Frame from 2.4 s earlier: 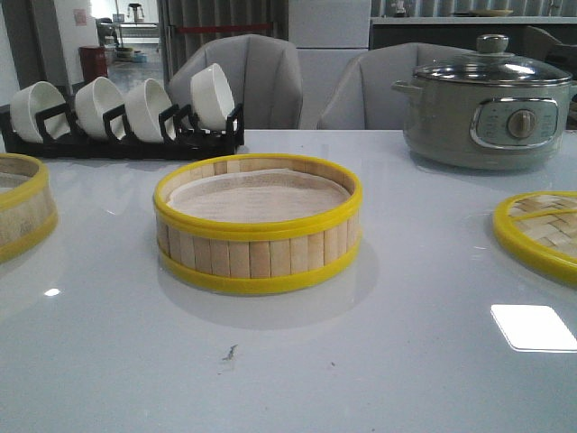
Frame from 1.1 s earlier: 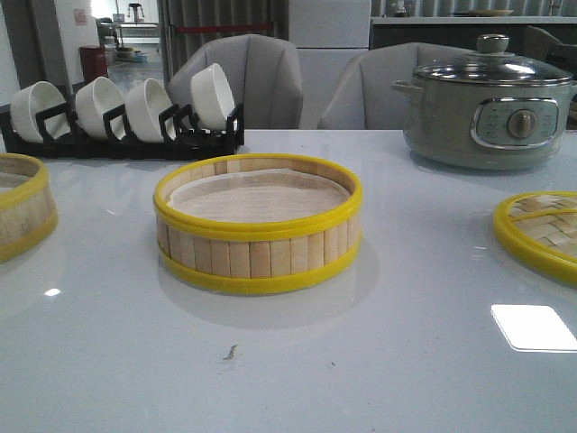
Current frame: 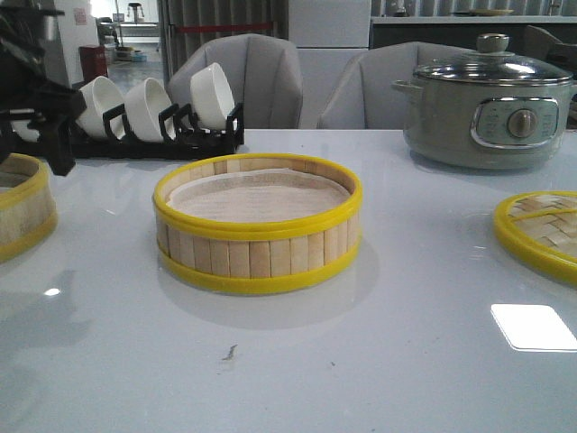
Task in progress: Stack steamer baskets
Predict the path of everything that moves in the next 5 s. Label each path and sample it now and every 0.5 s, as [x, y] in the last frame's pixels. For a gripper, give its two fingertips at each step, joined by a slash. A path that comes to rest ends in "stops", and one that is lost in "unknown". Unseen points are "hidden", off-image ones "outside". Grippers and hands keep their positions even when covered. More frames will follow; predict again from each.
yellow-rimmed bamboo steamer basket: [13, 207] [13, 207] [66, 140] [172, 106] [247, 156] [250, 167] [251, 164] [253, 164] [255, 170] stops
left gripper: [1, 162]/[63, 173] [19, 203]/[51, 212] [115, 135]/[131, 142] [253, 98]/[271, 106] [331, 158]/[350, 166] [334, 175]/[352, 182] [336, 171]/[354, 178] [334, 166]/[358, 174] [331, 142]/[368, 156] outside outside

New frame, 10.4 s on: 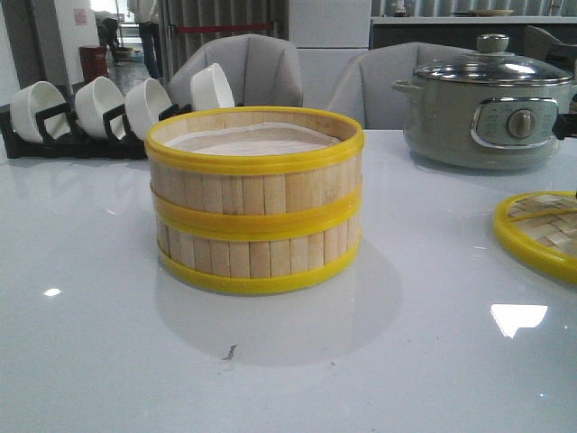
yellow-rimmed woven steamer lid: [559, 236] [556, 231] [516, 168] [403, 92] [250, 95] [258, 120] [255, 122] [254, 126] stops
right gripper: outside outside [523, 129]/[539, 132] [398, 49]/[424, 51] [248, 51]/[274, 53] [251, 82]/[276, 82] [246, 84]/[271, 83] [235, 83]/[278, 81] [231, 83]/[279, 81] outside outside

